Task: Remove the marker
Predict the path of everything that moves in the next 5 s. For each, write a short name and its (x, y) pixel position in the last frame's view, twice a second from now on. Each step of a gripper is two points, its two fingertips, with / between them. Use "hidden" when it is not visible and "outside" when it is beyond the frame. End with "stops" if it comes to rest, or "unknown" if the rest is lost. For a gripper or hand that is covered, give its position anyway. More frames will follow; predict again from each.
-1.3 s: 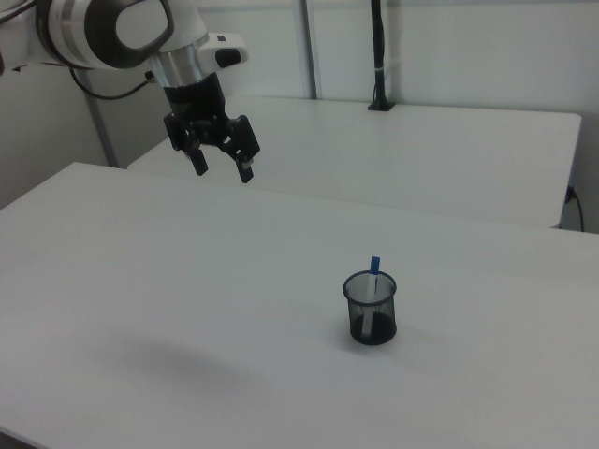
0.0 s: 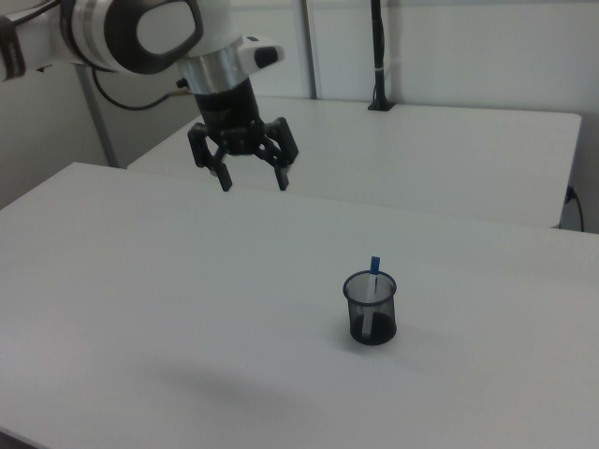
blue and white marker: (371, 297) (371, 297) (371, 297) (371, 295) (373, 289) (355, 273) (290, 232) (279, 258) (270, 285) (266, 298) (266, 298)
gripper: (283, 187)/(231, 189) (352, 215)/(300, 219) (390, 248)/(346, 245) (392, 260)/(361, 256) (383, 263)/(375, 261) (383, 229)/(375, 228) (311, 195)/(303, 194) (276, 244)/(269, 242) (286, 267)/(279, 265) (292, 272)/(273, 267) (288, 230)/(255, 222)

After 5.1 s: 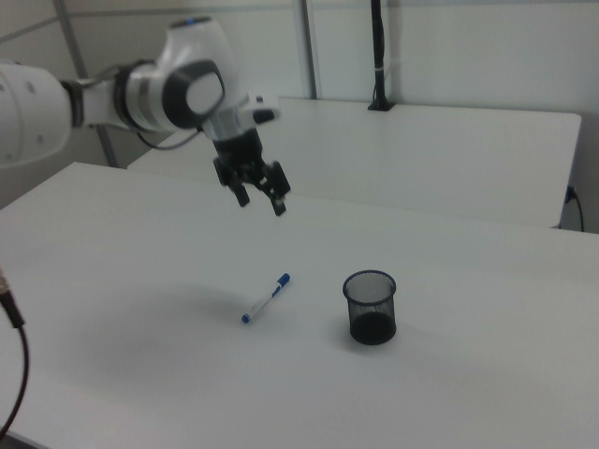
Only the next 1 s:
gripper: (281, 215)/(248, 208) (231, 183)/(198, 172) (231, 181)/(194, 168)

